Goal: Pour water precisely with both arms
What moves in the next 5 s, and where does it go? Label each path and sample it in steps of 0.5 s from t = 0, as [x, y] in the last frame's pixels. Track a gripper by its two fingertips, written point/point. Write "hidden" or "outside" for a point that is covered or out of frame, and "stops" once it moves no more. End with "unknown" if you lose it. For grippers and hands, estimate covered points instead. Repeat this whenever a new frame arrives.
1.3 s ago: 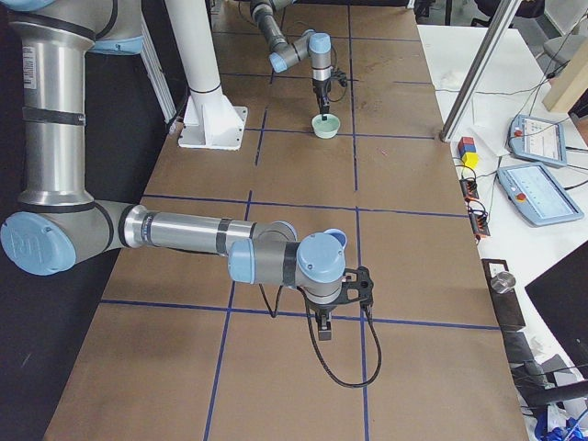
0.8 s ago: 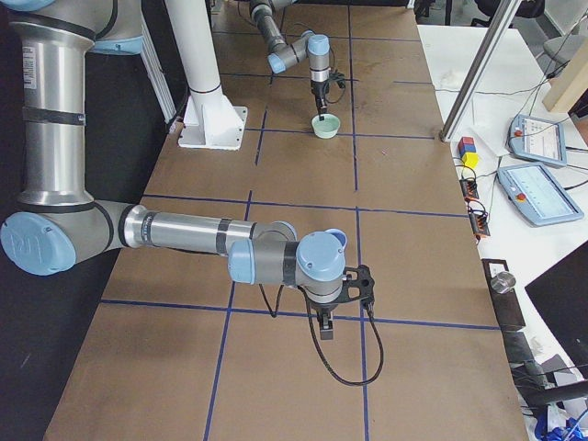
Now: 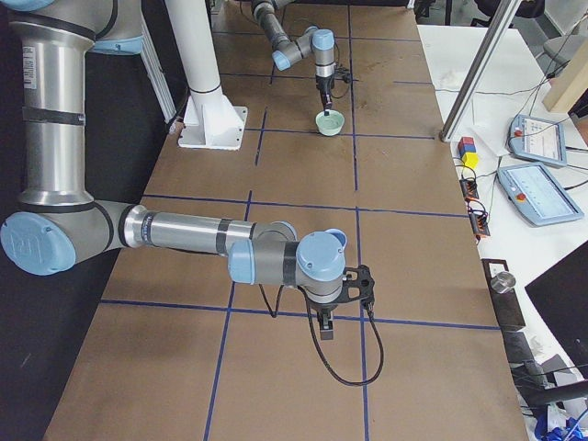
light green bowl: [330, 123] [331, 100] [333, 77] [334, 53] [330, 49] [326, 47] [325, 49] stops
robot's left gripper: [327, 117]/[327, 117] [333, 100]/[333, 100] [338, 75]/[338, 75] [336, 50]/[336, 50] [329, 38]/[329, 39] [327, 42]/[327, 42] [327, 43]/[327, 44] [328, 44]/[328, 45] [331, 41]/[330, 44] [337, 28]/[334, 34] outside/[337, 6]

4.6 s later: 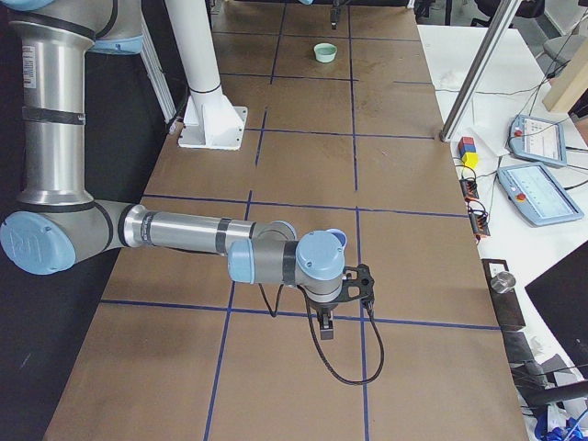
robot's left gripper: [338, 25]/[335, 32] outside/[336, 3] outside outside outside outside outside stops
robot's right gripper: [323, 295]/[327, 330] [325, 295]/[329, 330] [327, 290]/[331, 325] [323, 289]/[327, 322] [316, 295]/[321, 328] [311, 297]/[316, 330] [306, 297]/[309, 331] [304, 296]/[306, 329] [301, 294]/[303, 328] stops

